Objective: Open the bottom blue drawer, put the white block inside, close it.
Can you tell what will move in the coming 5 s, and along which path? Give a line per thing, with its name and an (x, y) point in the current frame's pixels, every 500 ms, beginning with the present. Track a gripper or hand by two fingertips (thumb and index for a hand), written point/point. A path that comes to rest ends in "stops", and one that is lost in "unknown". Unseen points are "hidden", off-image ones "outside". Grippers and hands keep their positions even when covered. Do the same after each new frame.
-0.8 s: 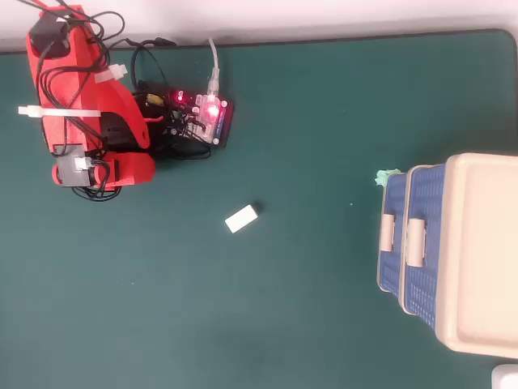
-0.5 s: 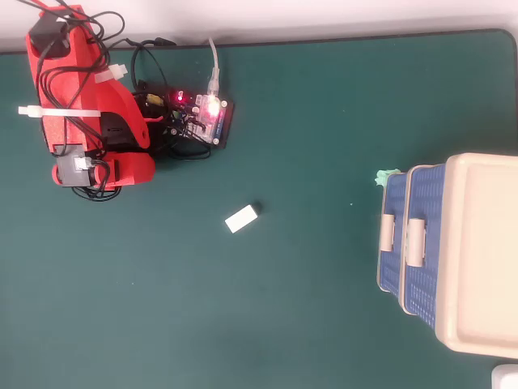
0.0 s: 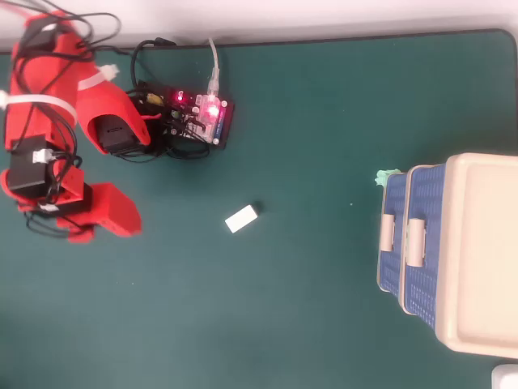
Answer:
white block: (241, 219) hidden hidden (254, 229) (254, 229) (254, 229) (254, 229) (254, 229) (254, 229) hidden hidden
blue drawer with beige handle: (434, 238) (434, 238) (434, 238) (434, 238) (434, 238) (416, 237) (384, 233) (370, 232) stops
human hand: outside outside outside (59, 386)/(61, 370) (72, 383)/(69, 359) (43, 385)/(36, 356) outside outside outside (4, 382)/(20, 380) outside
gripper: (176, 221)/(148, 233) (314, 233)/(325, 247) (365, 256)/(366, 259) (367, 238)/(373, 241) (390, 232)/(396, 234) (393, 228)/(395, 229) (322, 207)/(324, 208) (273, 205)/(280, 216) (266, 215)/(254, 237) (275, 211)/(264, 231) (270, 206)/(260, 226)

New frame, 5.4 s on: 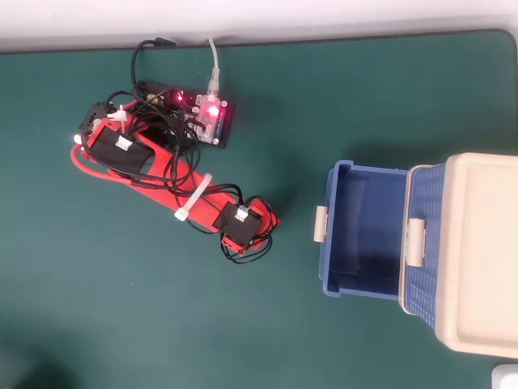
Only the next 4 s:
white block: hidden (282, 263) (344, 247) (380, 238) (380, 238) hidden hidden hidden hidden
blue drawer with beige handle: (370, 232) (370, 232) (370, 232) (370, 232) (383, 233) (425, 237) (435, 238) stops
gripper: (262, 217)/(260, 225) (292, 242)/(293, 252) (349, 233)/(355, 242) (281, 204)/(294, 229) (293, 207)/(306, 230) (365, 218)/(380, 239) (283, 248)/(289, 277) (154, 237)/(125, 241) (169, 169)/(144, 168)

